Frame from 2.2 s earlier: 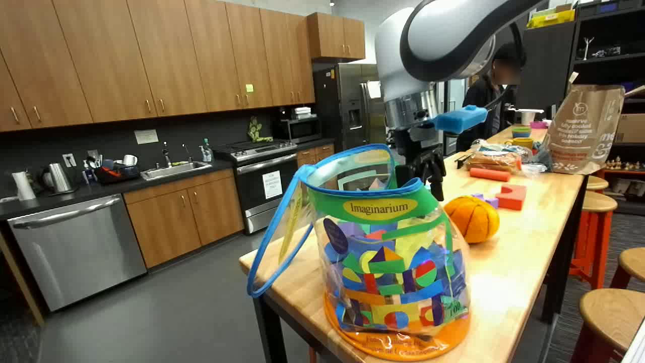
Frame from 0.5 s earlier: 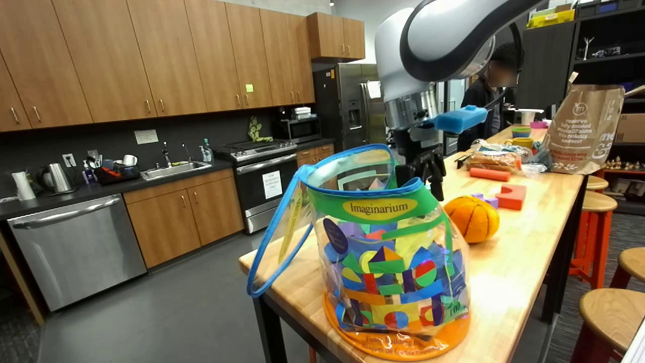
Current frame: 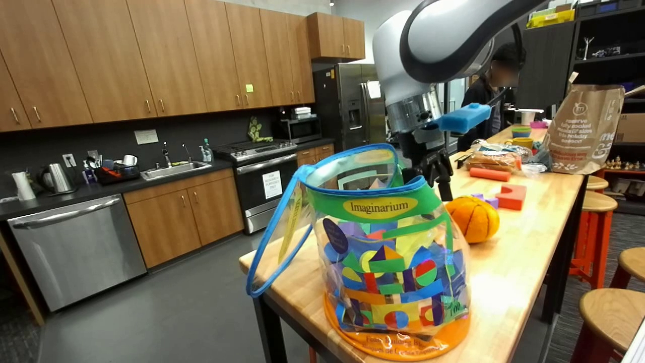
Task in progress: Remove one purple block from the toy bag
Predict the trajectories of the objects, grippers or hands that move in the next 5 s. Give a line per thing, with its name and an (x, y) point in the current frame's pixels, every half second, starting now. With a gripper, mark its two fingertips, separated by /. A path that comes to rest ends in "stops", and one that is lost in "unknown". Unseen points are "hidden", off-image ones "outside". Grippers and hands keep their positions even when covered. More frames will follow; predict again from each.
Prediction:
gripper: (447, 203)/(430, 221) (480, 175)/(465, 199) (487, 128)/(464, 152) (469, 92)/(444, 120) (411, 59)/(386, 94) (364, 119)/(346, 155) (371, 175)/(354, 208) (374, 206)/(349, 233) (369, 218)/(339, 239) (367, 210)/(336, 228) (367, 217)/(341, 234)

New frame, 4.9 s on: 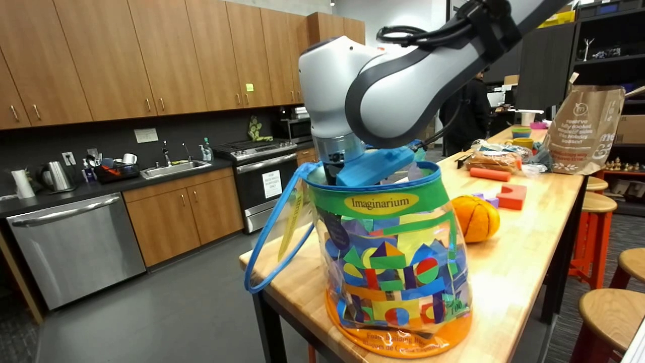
purple block: hidden hidden hidden hidden hidden hidden hidden hidden hidden (452, 96) (479, 105)
clear colourful toy bag: (384, 249) (384, 249) (384, 249) (384, 248) (389, 248) (394, 248) stops
gripper: (368, 217)/(341, 234) (370, 218)/(339, 238) (367, 217)/(336, 238) (364, 222)/(335, 243) (357, 226)/(339, 239) (358, 222)/(344, 233) (384, 197)/(370, 209) (406, 154)/(391, 167) (421, 102)/(405, 113) (452, 81)/(434, 90) (482, 99)/(463, 106)

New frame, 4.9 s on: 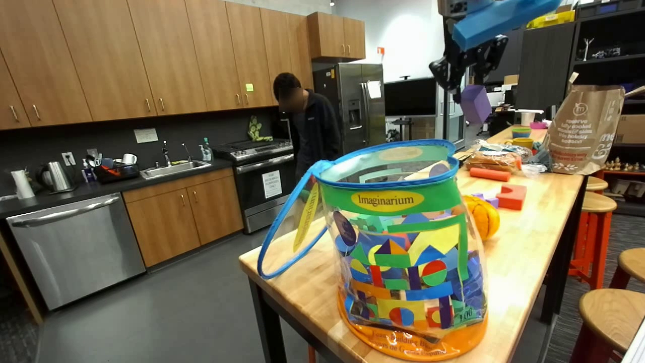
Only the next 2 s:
purple block: (476, 104) (487, 108) (485, 115) (480, 122) (476, 128)
gripper: (476, 95)/(457, 103) (490, 101)/(472, 107) (485, 106)/(470, 111) (476, 116)/(463, 121) (477, 122)/(464, 127)

